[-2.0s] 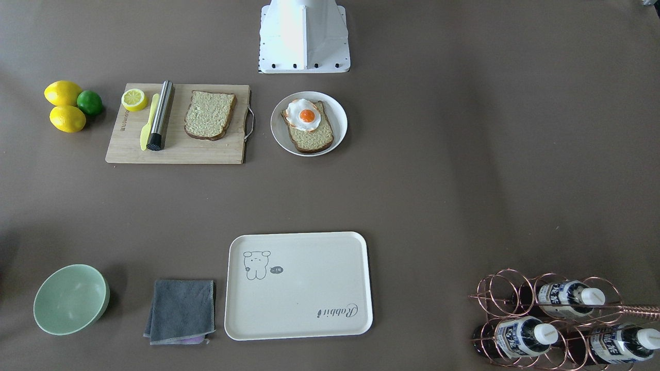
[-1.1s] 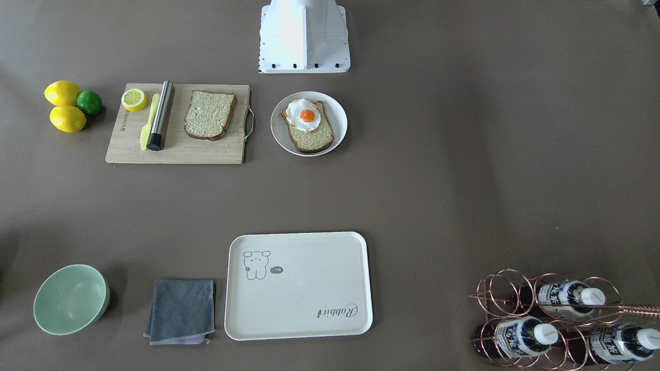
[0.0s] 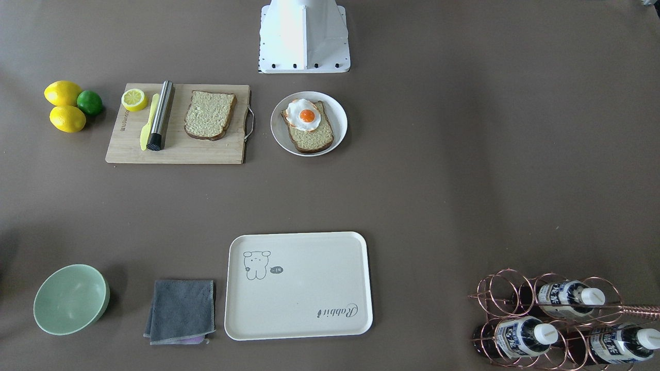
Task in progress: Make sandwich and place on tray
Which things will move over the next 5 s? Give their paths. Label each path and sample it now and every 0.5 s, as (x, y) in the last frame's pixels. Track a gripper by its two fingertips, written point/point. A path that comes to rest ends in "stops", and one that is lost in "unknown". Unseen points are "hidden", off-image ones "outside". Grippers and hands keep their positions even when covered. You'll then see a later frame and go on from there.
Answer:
robot's left gripper: outside outside outside outside outside outside outside outside outside outside outside/(641, 134)

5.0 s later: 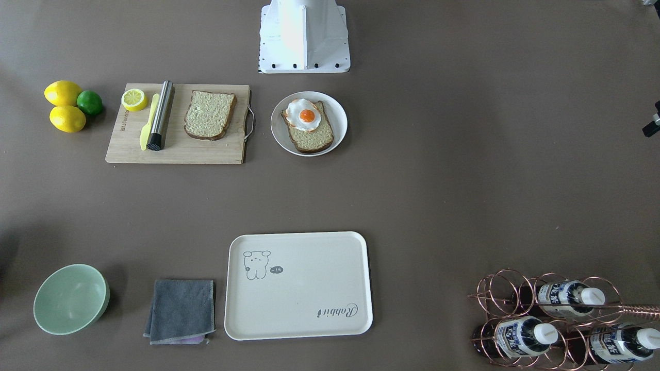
robot's left gripper: outside/(648, 134) (627, 155)/(591, 134) (599, 160)/(563, 145) (547, 163)/(511, 156) (505, 161)/(470, 155) (484, 159)/(450, 154) (481, 159)/(447, 154) stops
robot's right gripper: outside outside (6, 149)/outside (82, 153)/(43, 165) (144, 133)/(110, 144) (172, 100)/(140, 111) (199, 94)/(168, 103) (205, 104)/(176, 113) (208, 105)/(181, 114) (206, 108)/(189, 113) (204, 109)/(188, 113)

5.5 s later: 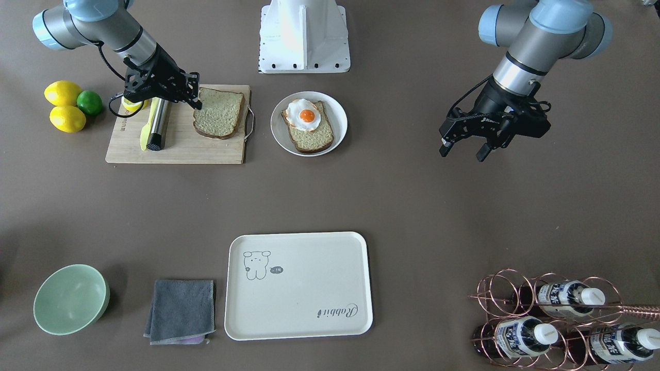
plain bread slice: (219, 112) (229, 97) (260, 94) (279, 96) (296, 99) (301, 110) (302, 113) (304, 115) (305, 116) stops
robot's left gripper: (477, 159)/(443, 155) (477, 160)/(443, 155) (478, 160)/(444, 156) (478, 160)/(445, 156) (480, 162)/(446, 158) (479, 165)/(445, 161) (476, 168)/(442, 164) (474, 170)/(440, 166) stops
robot's right gripper: (200, 108)/(199, 108) (210, 89)/(209, 90) (240, 86)/(239, 87) (271, 84)/(271, 85) (278, 92)/(277, 92) (283, 104)/(282, 105) (283, 111)/(283, 112) (285, 112)/(284, 113) (287, 111)/(286, 111) (295, 105)/(287, 111) (294, 104)/(269, 121)

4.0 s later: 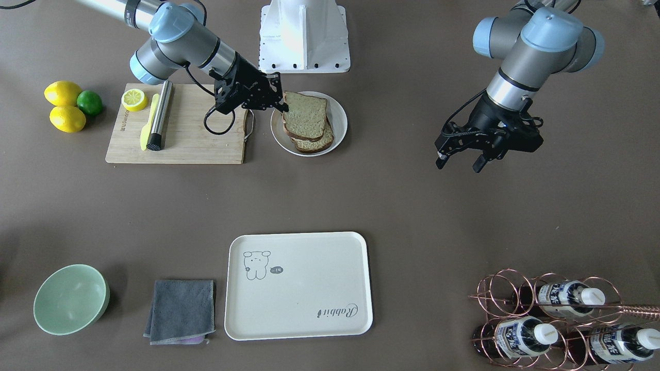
bread slice with egg: (308, 127) (308, 127) (308, 127) (308, 127) (308, 127) (308, 127) (308, 127) (307, 127) (305, 127) (301, 127) (295, 127)
robot's left gripper: (474, 170)/(440, 166) (474, 171)/(440, 167) (470, 171)/(436, 167) (438, 164)/(406, 161) (399, 146)/(368, 143) (372, 128)/(344, 125) (354, 118)/(339, 116) (349, 120)/(337, 119) (345, 122)/(339, 122) (337, 121)/(336, 121) (334, 121)/(333, 121)
robot's right gripper: (287, 111)/(286, 111) (296, 105)/(286, 112) (294, 105)/(269, 122) (259, 130)/(231, 144) (185, 163)/(153, 172) (122, 178)/(87, 187) (103, 181)/(67, 189) (102, 181)/(66, 189) (101, 181)/(64, 189) (91, 183)/(55, 190) (87, 182)/(51, 189)

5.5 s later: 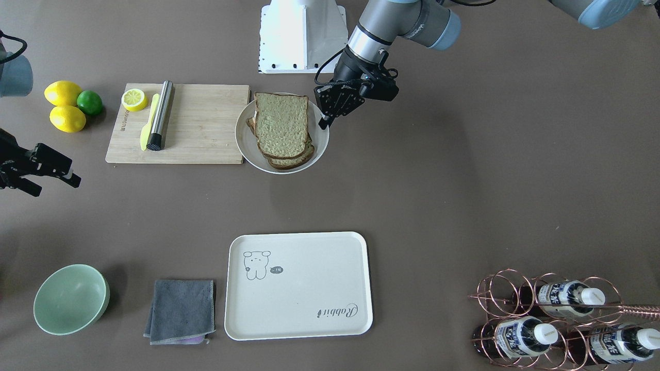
plain bread slice: (282, 125) (275, 177) (281, 224) (289, 268) (294, 279) stops
round white plate: (282, 134) (277, 184) (285, 231) (294, 276) (298, 286) stops
bread slice with egg: (282, 137) (277, 187) (285, 233) (294, 277) (298, 287) stops
fried egg: hidden (266, 176) (273, 221) (281, 267) (285, 278) hidden hidden hidden hidden hidden hidden
robot's left gripper: (324, 128)/(323, 128) (317, 164)/(316, 164) (322, 214)/(321, 214) (330, 246)/(329, 247) (333, 257)/(331, 258) (338, 249)/(318, 262) (360, 250)/(330, 265) (423, 239)/(386, 244) (453, 228)/(416, 230) (497, 198)/(463, 197) (574, 158)/(542, 148)
robot's right gripper: (78, 184)/(41, 192) (71, 186)/(34, 195) (67, 185)/(31, 194) (64, 185)/(28, 193) (62, 185)/(26, 193) (59, 186)/(23, 194) (56, 186)/(19, 194) (28, 189)/outside (8, 195)/outside (8, 192)/outside outside

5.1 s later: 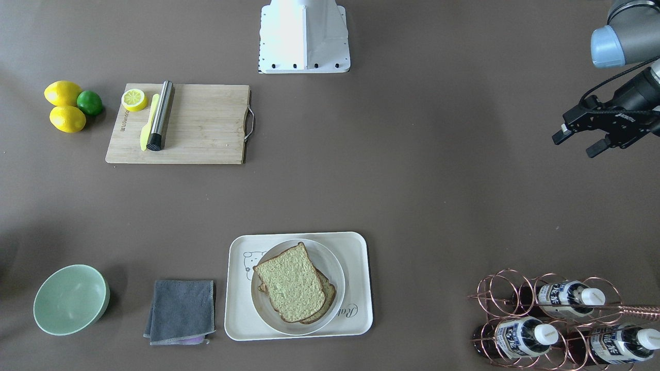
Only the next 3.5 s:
robot's left gripper: (584, 155)/(553, 143) (649, 149)/(612, 135) outside outside outside outside stops

